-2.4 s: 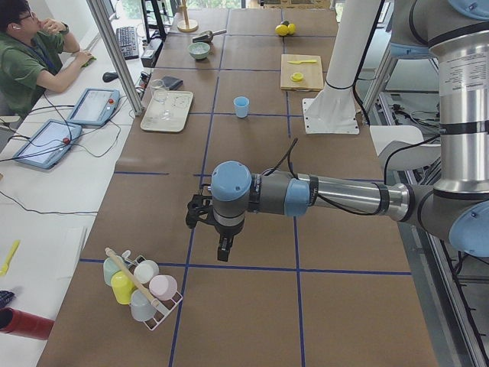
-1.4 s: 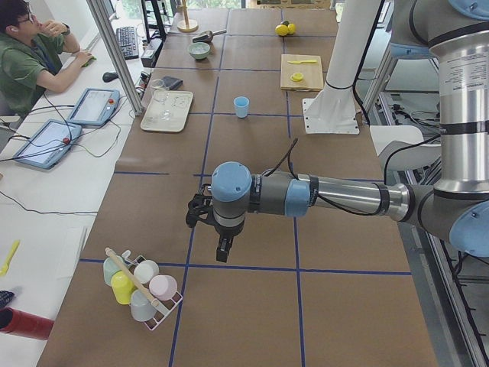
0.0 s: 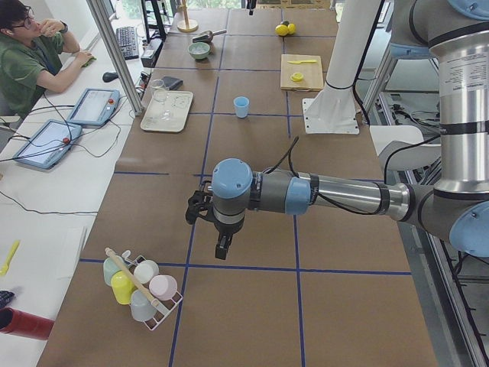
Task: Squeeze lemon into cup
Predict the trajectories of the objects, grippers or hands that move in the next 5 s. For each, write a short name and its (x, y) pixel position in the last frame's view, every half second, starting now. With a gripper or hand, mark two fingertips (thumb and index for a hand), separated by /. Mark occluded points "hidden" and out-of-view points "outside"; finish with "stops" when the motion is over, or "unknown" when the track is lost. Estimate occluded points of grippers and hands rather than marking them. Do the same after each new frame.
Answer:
robot's right gripper: (250, 18)/(248, 12) (264, 38)/(262, 32) (278, 59)/(278, 51) (290, 71)/(289, 63) (293, 79)/(292, 70) (294, 82)/(293, 72) stops

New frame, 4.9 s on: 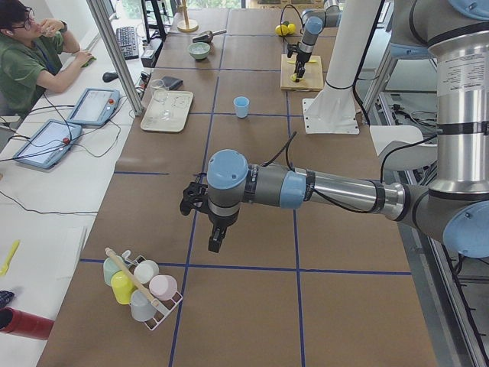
yellow lemon slice: (296, 77) (294, 75) (293, 73) (291, 71) (279, 72) (267, 74) (252, 85) (241, 93) (240, 95) hidden hidden
yellow lemon slice: (296, 78) (297, 85) (297, 93) (297, 100) stops
robot's right gripper: (295, 82)/(294, 75) (295, 81)/(294, 75) (293, 75)/(292, 71) (288, 69)/(288, 67) (279, 67)/(279, 66) (264, 71)/(264, 70) (245, 81)/(245, 80) (236, 91)/(237, 89) (236, 94)/(237, 90) (236, 95)/(239, 85) (234, 93)/(237, 82)

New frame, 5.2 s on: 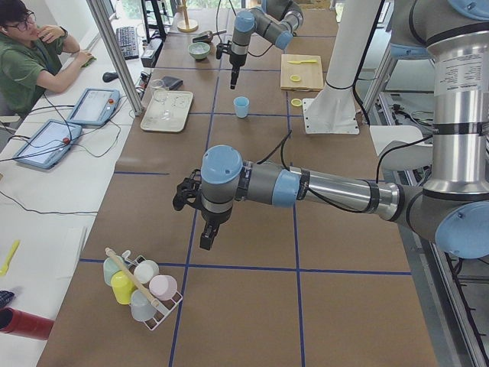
steel muddler with black tip: hidden hidden (231, 189) (231, 189) (231, 189) (231, 189) (231, 189) (231, 189) (231, 189) (229, 188) (226, 175)
hand on the left: (41, 37)/(37, 31) (40, 33)/(36, 27) (39, 30)/(34, 23) (40, 29)/(34, 20) (40, 28)/(35, 19) (40, 28)/(35, 19) (41, 27)/(36, 18) (41, 27)/(36, 17) (44, 30)/(39, 20) (56, 38)/(55, 26) (64, 44)/(63, 33)
robot's left gripper: (208, 245)/(219, 219) (180, 227)/(195, 204) (181, 209)/(194, 188) (173, 175)/(189, 158) (182, 162)/(196, 146) (208, 182)/(216, 165) (221, 187)/(223, 175) (222, 191)/(225, 180) (218, 192)/(221, 181) (216, 189)/(217, 185) (212, 185)/(213, 180)
robot's right gripper: (231, 89)/(233, 78) (223, 65)/(222, 55) (227, 32)/(223, 23) (239, 7)/outside (243, 3)/outside stops

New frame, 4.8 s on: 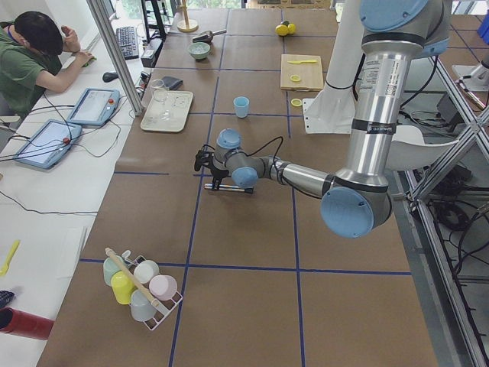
steel muddler with black tip: (228, 188) (223, 162) (218, 136) (214, 112) (217, 96) (220, 80) (223, 67) (228, 77) (229, 83) (231, 88) (232, 91)
hand on the left: (63, 41)/(63, 29) (65, 47)/(63, 38) (66, 53)/(64, 46) (68, 58)/(65, 53) stops
robot's left gripper: (214, 190)/(215, 185) (208, 176)/(209, 171) (202, 147)/(203, 142) (199, 101)/(202, 96) (203, 60)/(207, 56) (213, 49)/(218, 45) (216, 60)/(221, 56) (220, 68)/(224, 65) (221, 75)/(225, 71) (225, 79)/(229, 75) (224, 86)/(228, 82)

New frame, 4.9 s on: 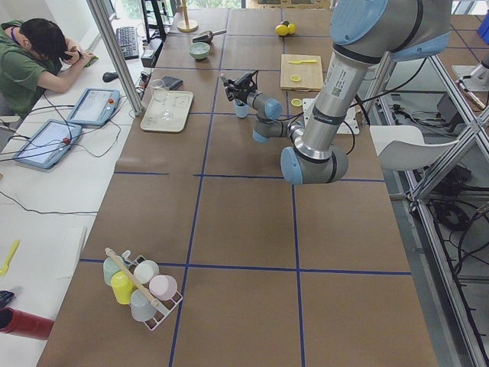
steel muddler with black tip: (232, 93) (232, 84) (231, 76) (219, 77) (212, 90) (214, 122) (217, 154) (220, 180) (223, 191) stops
robot's left gripper: (225, 84)/(229, 81) (225, 85)/(228, 82) (224, 67)/(228, 64) (211, 60)/(215, 57) (197, 81)/(202, 79) (193, 116)/(197, 114) (198, 152)/(200, 149) (205, 183)/(206, 179) (208, 194)/(209, 190) (208, 196)/(210, 191) (205, 191)/(211, 177)

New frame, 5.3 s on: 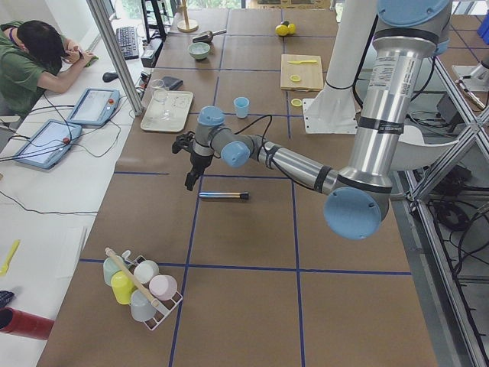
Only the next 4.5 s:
robot's left gripper: (190, 190)/(200, 176) (169, 222)/(184, 202) (190, 254)/(201, 229) (213, 255)/(222, 228) (216, 259)/(224, 232) (223, 261)/(230, 233) (227, 264)/(234, 236) stops

